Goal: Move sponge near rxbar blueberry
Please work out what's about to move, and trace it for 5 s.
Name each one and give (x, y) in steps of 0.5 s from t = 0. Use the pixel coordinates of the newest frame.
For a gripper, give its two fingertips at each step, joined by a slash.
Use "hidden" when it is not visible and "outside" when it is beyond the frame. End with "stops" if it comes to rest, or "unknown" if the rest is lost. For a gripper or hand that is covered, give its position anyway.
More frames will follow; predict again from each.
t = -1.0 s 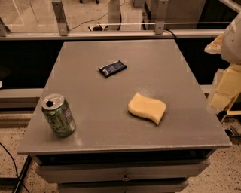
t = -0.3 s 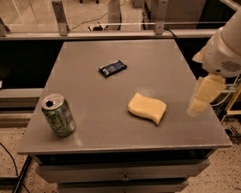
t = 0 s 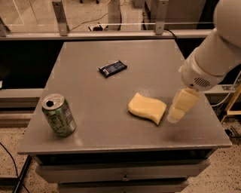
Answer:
yellow sponge: (147, 108) (147, 108) (147, 108) (146, 108) (148, 106) (151, 102) (163, 82) (161, 59) (151, 56) (149, 65) (144, 68)
robot gripper with yellow fingers: (172, 120)/(179, 70) (162, 127)/(170, 80) (154, 128)/(162, 88) (148, 127)/(154, 96) (148, 122)/(153, 97) (153, 115)/(157, 93) (165, 93)/(168, 74) (160, 71)/(164, 52) (148, 66)/(154, 48) (146, 74)/(152, 57) (141, 77)/(146, 60)

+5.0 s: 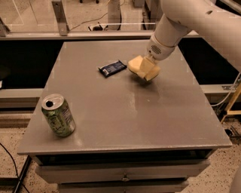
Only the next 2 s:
yellow sponge: (144, 68) (137, 68) (134, 72) (134, 76) (134, 76)
robot gripper with yellow fingers: (141, 77)/(146, 60) (133, 77)/(140, 58) (130, 81)/(139, 57) (138, 85)/(149, 56) (163, 86)/(175, 54)

